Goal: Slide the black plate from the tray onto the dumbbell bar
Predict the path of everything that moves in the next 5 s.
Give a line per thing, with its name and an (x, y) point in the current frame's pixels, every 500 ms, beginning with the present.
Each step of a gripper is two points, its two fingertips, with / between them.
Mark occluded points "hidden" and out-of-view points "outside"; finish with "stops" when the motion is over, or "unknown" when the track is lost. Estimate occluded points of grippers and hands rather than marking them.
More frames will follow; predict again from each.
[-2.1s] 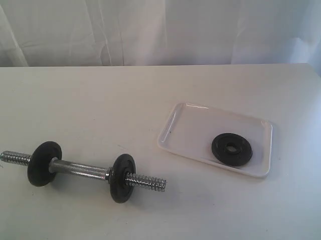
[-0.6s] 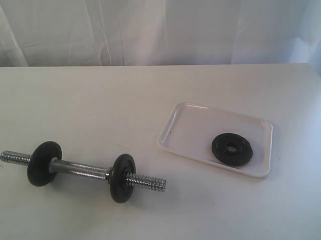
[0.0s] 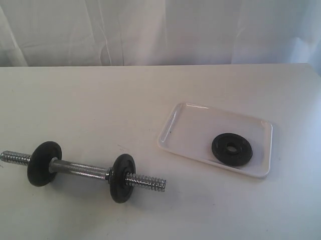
chrome dumbbell bar with plates: (82, 170) (82, 170) (82, 170) (82, 170) (82, 170) (82, 170) (81, 171) (79, 175) (76, 182) (75, 185) (75, 184)
robot's left gripper: outside (28, 158)/(30, 159) (91, 160)/(92, 164) (96, 146)/(91, 183) (94, 154)/(90, 190) (96, 161)/(92, 197) (98, 164)/(96, 198) (97, 173)/(96, 190) (94, 179)/(93, 196) (97, 176)/(97, 193) (97, 175)/(98, 193)

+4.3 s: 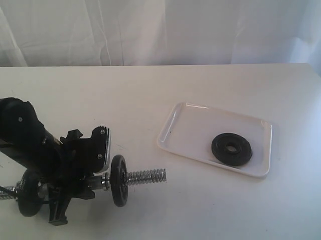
robot's right gripper: outside outside outside outside outside (256, 112)/(256, 112) (228, 133)/(236, 131) (208, 131)/(249, 123) (210, 154)/(248, 144) (213, 160)/(251, 150) (216, 161)/(253, 154)

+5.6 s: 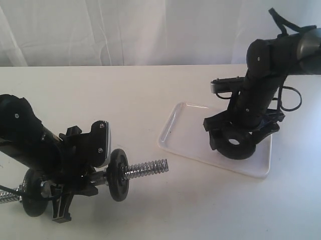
black weight plate: (235, 143) (217, 124) (198, 140) (189, 141) (181, 142) (173, 143) (171, 149) (174, 149) (172, 154) (177, 146) (175, 147)
chrome dumbbell bar with plates: (76, 183) (77, 184) (79, 183) (81, 182) (83, 181) (86, 179) (82, 182) (84, 183) (80, 185) (85, 182) (83, 182)
robot's left gripper: (97, 175)/(98, 192) (98, 176)/(99, 193) (100, 175)/(102, 192) (101, 174)/(103, 191) (106, 168)/(110, 184) (106, 168)/(110, 184) (105, 172)/(108, 188) (106, 173)/(108, 190) (104, 175)/(106, 191) (106, 172)/(109, 188) (106, 172)/(109, 188)
robot's right gripper: (213, 148)/(252, 143) (194, 124)/(233, 124) (171, 134)/(207, 139) (165, 142)/(202, 151) (162, 135)/(197, 145) (151, 138)/(182, 151) (148, 146)/(176, 156) (153, 144)/(179, 156) (152, 147)/(175, 165) (158, 138)/(181, 156) (155, 141)/(178, 158)

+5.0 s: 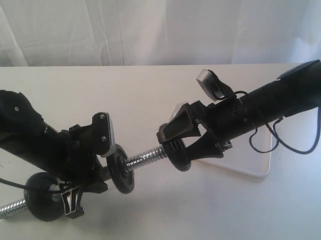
black weight plate: (175, 147) (169, 150) (168, 148) (165, 149) (156, 154) (150, 158) (148, 160) (140, 165) (137, 167) (137, 168) (140, 181)
chrome dumbbell bar with plates: (83, 182) (84, 182) (85, 181) (88, 180) (91, 181) (92, 182) (92, 183) (91, 184) (91, 184) (91, 184) (92, 191)
robot's left gripper: (106, 172)/(109, 188) (106, 172)/(109, 188) (107, 171)/(110, 187) (111, 170)/(115, 186) (113, 171)/(116, 186) (113, 172)/(116, 188) (113, 173)/(116, 189) (114, 173)/(117, 189) (113, 173)/(117, 189) (113, 173)/(117, 189) (115, 181)/(116, 198)
robot's right gripper: (155, 141)/(178, 158) (149, 144)/(174, 160) (148, 140)/(171, 159) (144, 140)/(167, 160) (140, 141)/(164, 161) (131, 150)/(157, 165) (126, 152)/(154, 167) (132, 155)/(160, 172) (150, 141)/(176, 159) (174, 136)/(184, 144) (170, 94)/(170, 95)

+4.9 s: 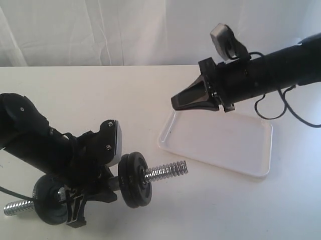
black weight plate: (139, 179) (141, 191) (142, 196) (150, 197) (150, 197) (155, 198) (159, 199) (170, 188) (185, 176) (218, 181) (253, 189)
chrome dumbbell bar with plates: (92, 190) (91, 194) (92, 196) (97, 197) (97, 197) (101, 197) (105, 196) (119, 184) (137, 175) (169, 175) (202, 178)
robot's left gripper: (115, 181)/(116, 198) (116, 189)/(116, 206) (117, 193)/(117, 210) (122, 193)/(122, 213) (110, 196)/(109, 220) (108, 200)/(107, 217) (119, 196)/(117, 214) (132, 183)/(130, 200) (148, 167)/(147, 183) (185, 172)/(184, 189) (217, 173)/(217, 190)
robot's right gripper: (170, 105)/(170, 106) (175, 66)/(175, 66) stops

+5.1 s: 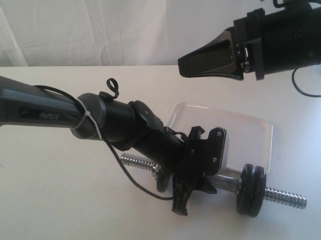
chrome dumbbell bar with plates: (206, 180) (206, 179) (206, 179) (207, 178) (209, 176) (211, 174) (212, 172) stops
robot's left gripper: (220, 173)/(219, 191) (221, 174)/(220, 191) (220, 173)/(220, 190) (221, 174)/(221, 191) (233, 155)/(235, 186) (233, 153)/(235, 186) (234, 148)/(236, 181) (109, 146)/(110, 149) outside outside outside
robot's right gripper: (176, 69)/(176, 69) (176, 69)/(176, 69) (176, 69)/(176, 69) (176, 69)/(176, 69) (176, 69)/(176, 69) (176, 69)/(176, 69) (176, 69)/(176, 69) (210, 63)/(210, 63) outside outside outside

